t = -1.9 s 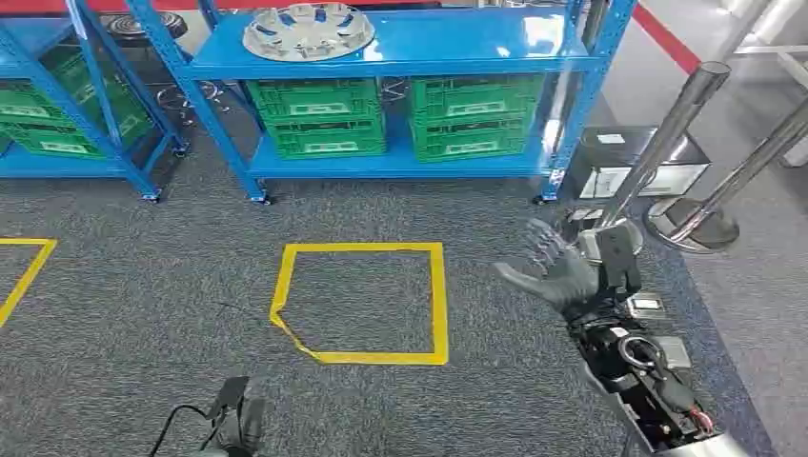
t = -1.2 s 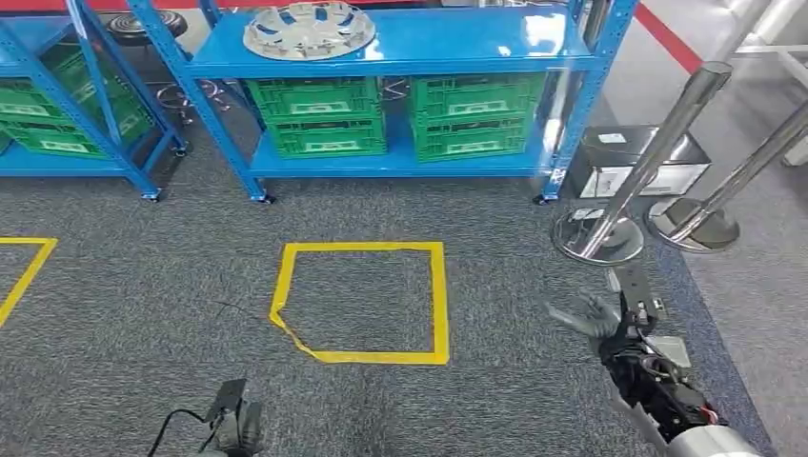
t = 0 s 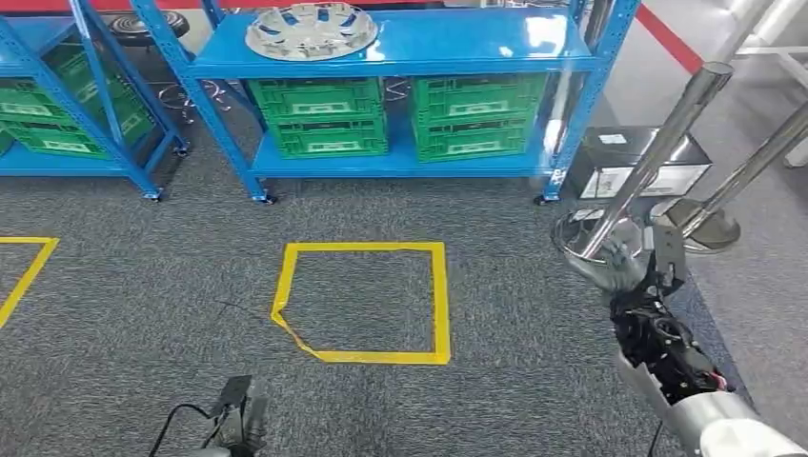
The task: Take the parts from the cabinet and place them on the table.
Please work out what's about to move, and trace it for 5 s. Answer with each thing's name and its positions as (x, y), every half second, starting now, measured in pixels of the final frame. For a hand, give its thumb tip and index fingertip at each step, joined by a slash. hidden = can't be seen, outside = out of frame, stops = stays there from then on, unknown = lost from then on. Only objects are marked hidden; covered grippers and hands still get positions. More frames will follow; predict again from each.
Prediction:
silver wheel hubcap: (312, 32) (312, 32) (313, 32) (313, 31) (314, 31) (314, 31) (316, 30) (320, 30) (324, 29) (279, 39) (268, 51)
right robot hand: (566, 256)/(607, 232) (532, 220)/(577, 179) (483, 254)/(515, 200) (453, 277)/(477, 214) (451, 280)/(476, 217) (449, 283)/(475, 221) (450, 286)/(476, 224) (456, 288)/(481, 226) (461, 290)/(485, 228) (444, 287)/(468, 226) (444, 287)/(468, 226)

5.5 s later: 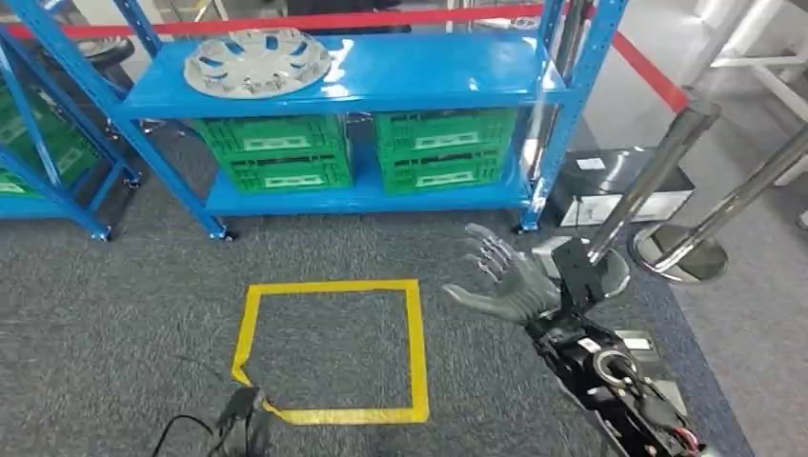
silver wheel hubcap: (258, 63) (284, 81) (250, 85) (260, 89) (268, 94) (262, 104) (261, 114) (271, 122) (253, 129) (266, 128) (280, 127)
right robot hand: (443, 287)/(467, 226) (458, 292)/(482, 232) (443, 287)/(466, 227) (448, 288)/(472, 228) (457, 287)/(477, 228) (482, 279)/(476, 228) (505, 273)/(477, 227) stops

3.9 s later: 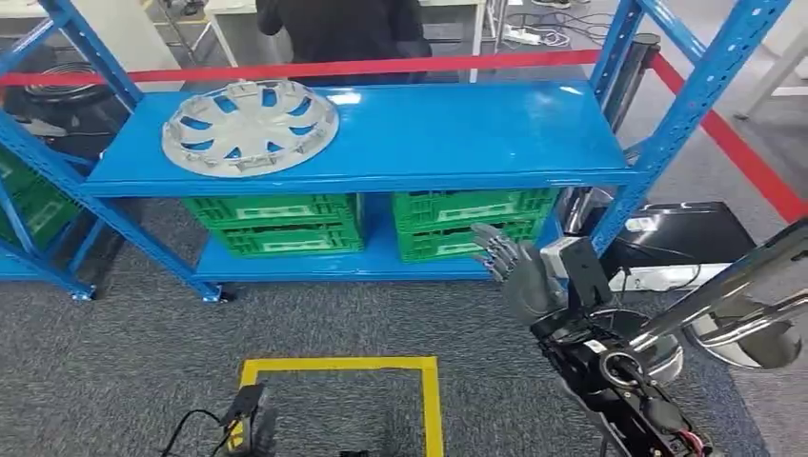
silver wheel hubcap: (250, 129) (264, 128) (277, 127) (297, 126) (345, 123) (393, 120) (422, 122) (447, 126) (471, 129) (446, 144) (476, 182)

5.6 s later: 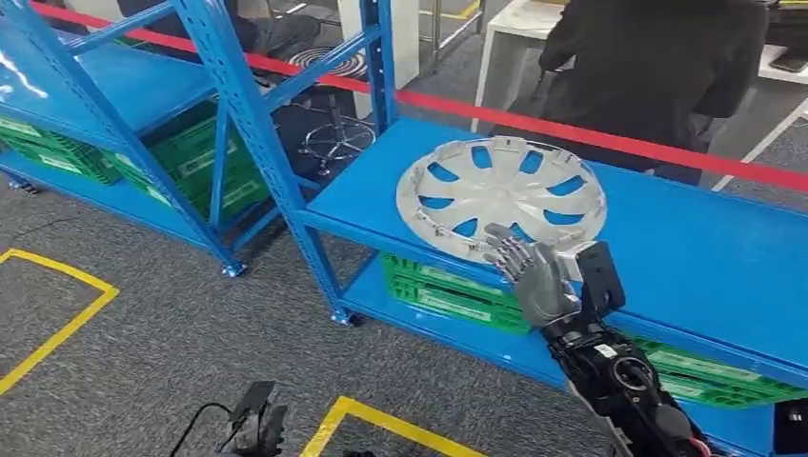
silver wheel hubcap: (501, 201) (512, 203) (522, 206) stops
right robot hand: (520, 271)/(486, 226) (521, 271)/(487, 226) (522, 271)/(488, 226) (530, 277)/(514, 223) (525, 283)/(519, 222) (501, 286)/(482, 222) (478, 285)/(447, 220) (474, 275)/(465, 215) (471, 265)/(484, 210) (456, 270)/(478, 213) (461, 289)/(470, 226)

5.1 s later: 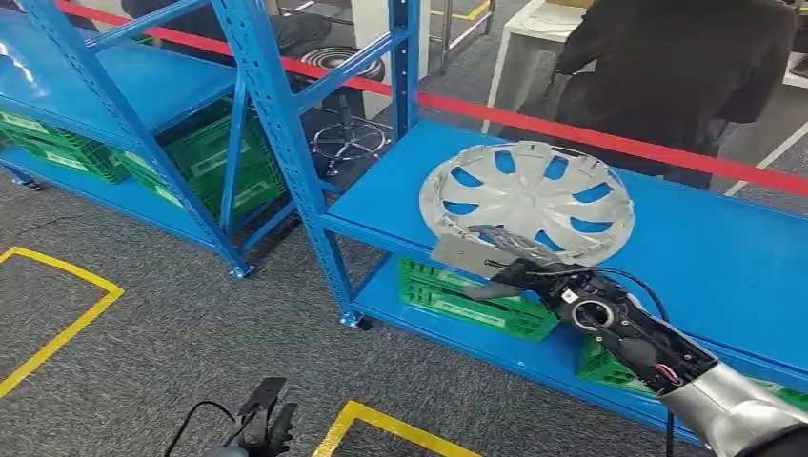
right robot hand: (463, 293)/(470, 228) (466, 293)/(472, 230) (480, 288)/(487, 228) (491, 289)/(499, 232) (496, 294)/(501, 238) (494, 297)/(499, 241) (494, 298)/(499, 241) (495, 294)/(499, 241) (509, 280)/(504, 247) stops

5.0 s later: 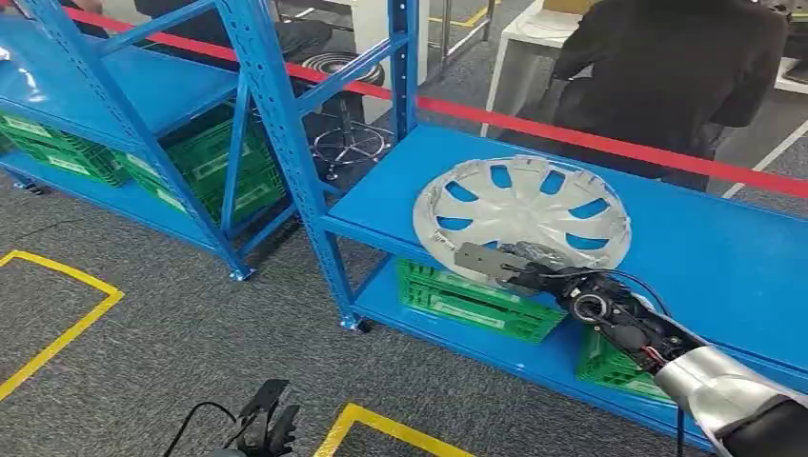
silver wheel hubcap: (523, 222) (523, 222) (558, 222) (576, 221) (586, 221) (585, 221) (586, 221) (586, 221) (584, 222) stops
right robot hand: (509, 280)/(501, 247) (509, 279)/(502, 246) (534, 271)/(529, 240) (543, 268)/(548, 238) (547, 265)/(557, 237) (537, 273)/(556, 239) (534, 276)/(557, 241) (534, 276)/(557, 241) (537, 276)/(557, 242) (542, 276)/(558, 243) (546, 275)/(558, 243)

